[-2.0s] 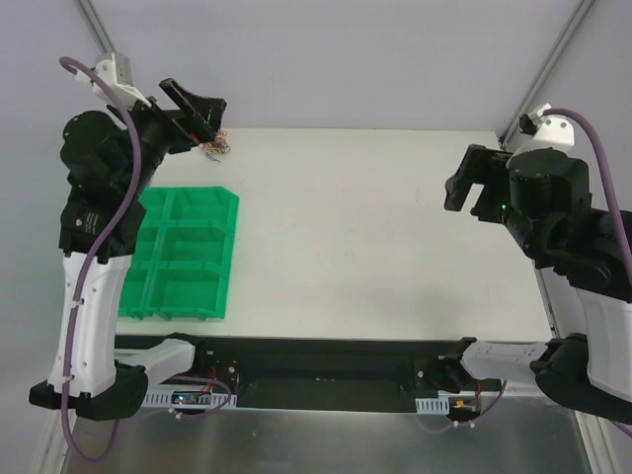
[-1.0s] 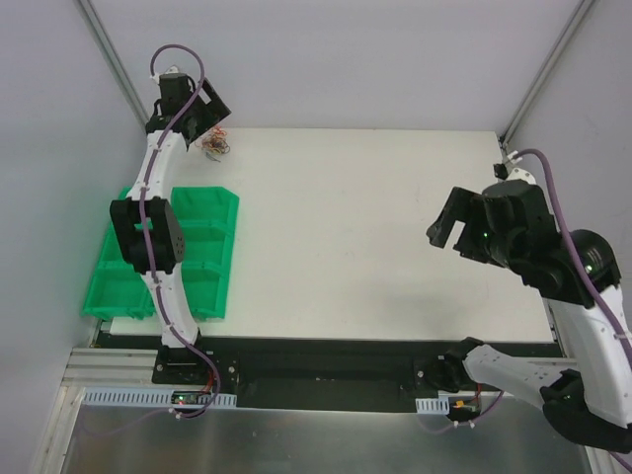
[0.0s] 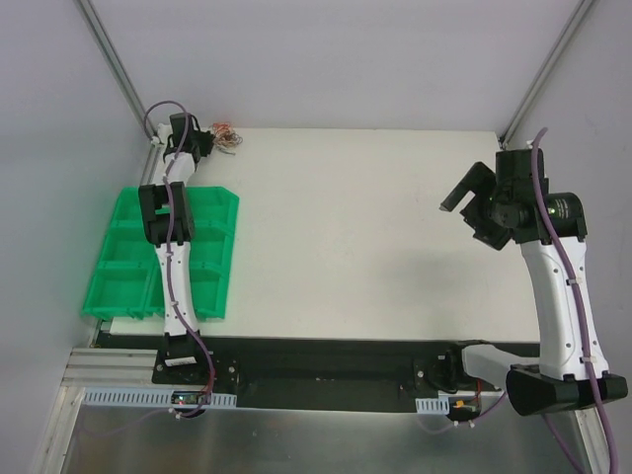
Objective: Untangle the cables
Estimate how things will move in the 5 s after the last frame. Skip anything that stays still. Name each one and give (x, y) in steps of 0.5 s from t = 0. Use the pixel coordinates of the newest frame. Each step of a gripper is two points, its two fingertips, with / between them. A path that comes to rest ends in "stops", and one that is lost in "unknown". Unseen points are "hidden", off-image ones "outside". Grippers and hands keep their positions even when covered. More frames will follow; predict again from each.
tangled multicolored cable bundle: (225, 137) (285, 184) (323, 277) (319, 287) (319, 287) (319, 287) (332, 285) (335, 288) (331, 288) stops
orange cable: (224, 134) (287, 180) (328, 271) (325, 281) (325, 281) (325, 281) (333, 278) (337, 277) (321, 220) (350, 265) (379, 293)
robot's left gripper: (213, 140)/(213, 136) (264, 170)/(265, 169) (315, 264)/(317, 263) (292, 262)/(317, 263) (280, 267)/(309, 271) (270, 274)/(297, 275) (284, 290)/(312, 289) (312, 287)/(337, 286) (319, 293)/(323, 292) (294, 272)/(315, 276) (295, 288)/(319, 290)
robot's right gripper: (444, 207)/(476, 233) (415, 201)/(446, 219) (369, 271)/(397, 280) (351, 285)/(378, 289) (319, 272)/(336, 274) (338, 271)/(338, 271) (335, 257)/(335, 257) (337, 253)/(337, 253) (348, 202)/(348, 202) (359, 242)/(359, 242) (382, 287)/(409, 291)

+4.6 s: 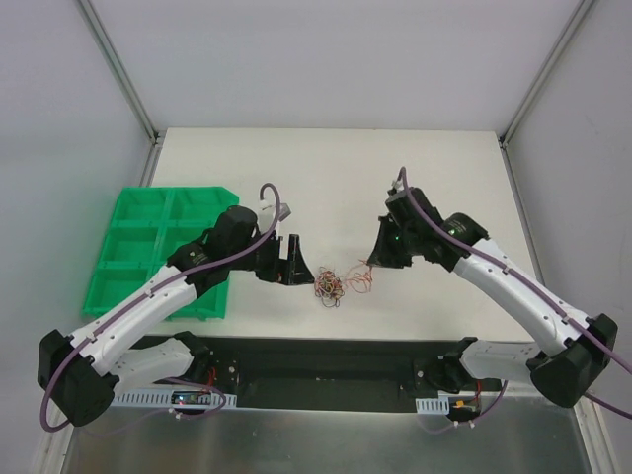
orange cable: (358, 278) (386, 297) (403, 309) (403, 306) (398, 293) (384, 272) (378, 275) (375, 289) (376, 289) (364, 256) (343, 282)
robot's left gripper: (292, 274)/(314, 279) (298, 285)/(322, 287) (317, 296)/(341, 300) (325, 294)/(348, 298) (344, 261)/(360, 269) (348, 244)/(364, 256) (353, 256)/(367, 261) (366, 273)/(372, 273) (372, 278)/(373, 278) (272, 217)/(274, 217) (240, 230)/(242, 230)
robot's right gripper: (370, 262)/(370, 262) (386, 290)/(412, 294) (428, 304)/(442, 314) (429, 307)/(433, 310) (414, 261)/(414, 261) (401, 232)/(401, 232) (393, 243)/(393, 243) (388, 250)/(388, 250) (389, 253)/(389, 253) (449, 274)/(449, 274) (476, 289)/(476, 289)

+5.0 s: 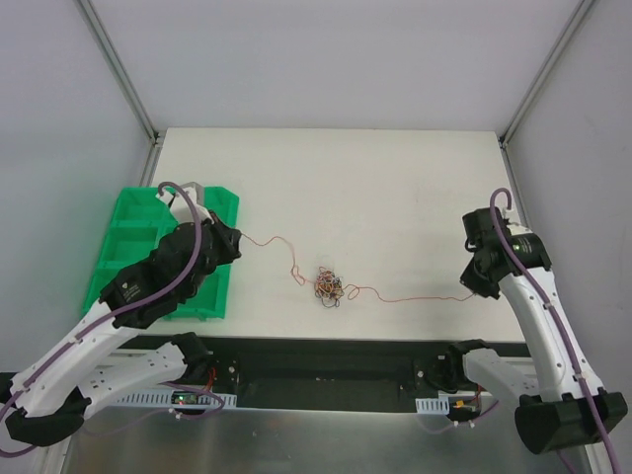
orange cable: (342, 283) (331, 270) (320, 257) (266, 284) (260, 293) (267, 294) (269, 297) (271, 300) (270, 301) (267, 300) (263, 297)
robot's left gripper: (236, 230)/(238, 230) (233, 228)/(235, 228) (160, 211)/(161, 211) (185, 213)/(186, 212) (229, 219)/(231, 218) (255, 228)/(256, 227) (253, 280)/(255, 280) (250, 287)/(285, 286) (270, 281)/(299, 297) (271, 274)/(296, 297) (260, 262)/(286, 285)
robot's right gripper: (477, 290)/(477, 290) (472, 286)/(472, 286) (486, 275)/(486, 275) (439, 269)/(466, 276) (325, 260)/(343, 260) (302, 273)/(322, 271) (373, 280)/(396, 282) (374, 289)/(398, 292) (376, 292)/(399, 294) stops

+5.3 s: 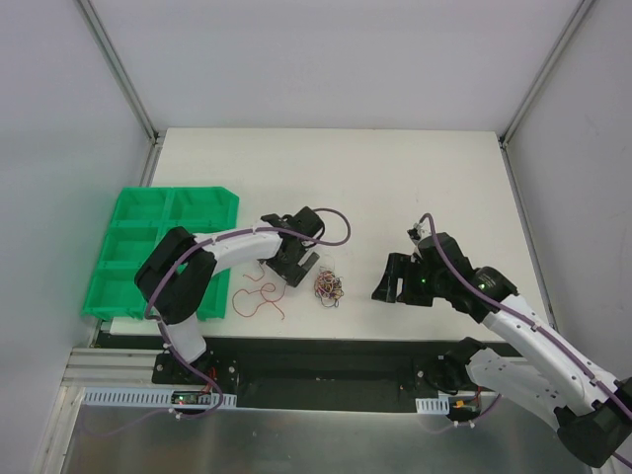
tangled multicolored cable bundle: (329, 286) (329, 286) (329, 286) (329, 286) (329, 286) (329, 286) (329, 286) (329, 285) (331, 280) (337, 273) (357, 259)
orange cable: (260, 291) (249, 249) (239, 207) (200, 218) (194, 236) (193, 245) (195, 248) stops
robot's left gripper: (263, 261)/(287, 281) (280, 271)/(281, 272) (258, 194)/(259, 194) (202, 171)/(204, 171) (185, 225)/(187, 225) (192, 236)/(193, 235) (178, 244)/(195, 222) (281, 259)/(292, 257) (314, 290)/(326, 287) (309, 274)/(311, 273) (260, 243)/(261, 243)
robot's right gripper: (374, 296)/(397, 298) (373, 296)/(396, 298) (373, 296)/(396, 298) (373, 294)/(396, 296) (374, 294)/(397, 297) (374, 295)/(396, 298) (368, 294)/(391, 297) (354, 290)/(368, 293) (328, 291)/(341, 294) (364, 282)/(364, 282) (440, 271)/(442, 272)

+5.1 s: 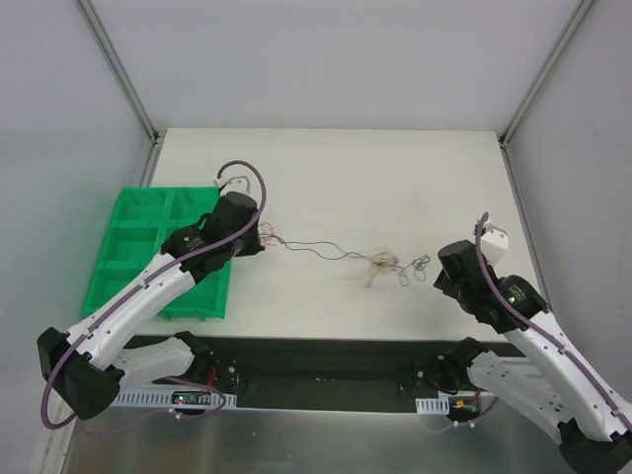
tangled multicolored cable bundle: (359, 257) (316, 270) (324, 274) (352, 267) (368, 274) (369, 285) (369, 286) (365, 289) (339, 258) (286, 268) (292, 265)
robot's left gripper: (256, 239)/(258, 239) (297, 269)/(298, 269) (311, 266)/(312, 265) (293, 233)/(294, 233) (270, 232)/(272, 232) (280, 260)/(281, 260) (284, 251)/(285, 251) (277, 225)/(278, 225) (186, 163)/(188, 163) (275, 199)/(276, 199) (289, 183)/(290, 183)
robot's right gripper: (442, 275)/(456, 281) (380, 288)/(405, 292) (315, 272)/(337, 280) (382, 279)/(385, 280) (473, 277)/(485, 284) (426, 261)/(457, 269) (352, 272)/(375, 278) (368, 291)/(387, 292) (445, 286)/(464, 289) (384, 257)/(412, 259) (301, 258)/(325, 265)

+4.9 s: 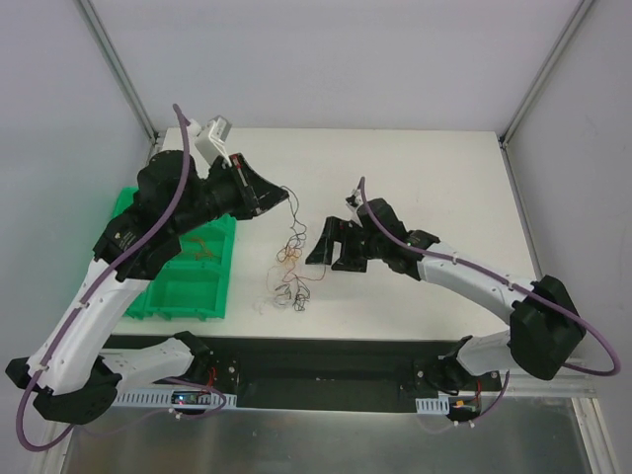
tangled multicolored cable bundle: (291, 266) (294, 261) (293, 260) (293, 260) (288, 259) (324, 242) (376, 248) stops
robot's left gripper: (287, 192)/(288, 192) (300, 176)/(301, 175) (308, 172)/(309, 171) (315, 171)/(316, 171) (320, 165)/(321, 165) (312, 112)/(313, 112) (210, 77)/(211, 77) (323, 204)/(339, 204) (340, 261)/(358, 264) (361, 272)/(377, 273) (358, 274)/(358, 274)
robot's right gripper: (307, 260)/(331, 266) (306, 251)/(328, 263) (304, 248)/(325, 260) (284, 248)/(304, 260) (271, 241)/(289, 255) (298, 246)/(321, 261) (409, 246)/(430, 269) (388, 239)/(410, 254) (371, 234)/(386, 251) (362, 229)/(376, 249) (376, 229)/(400, 247)

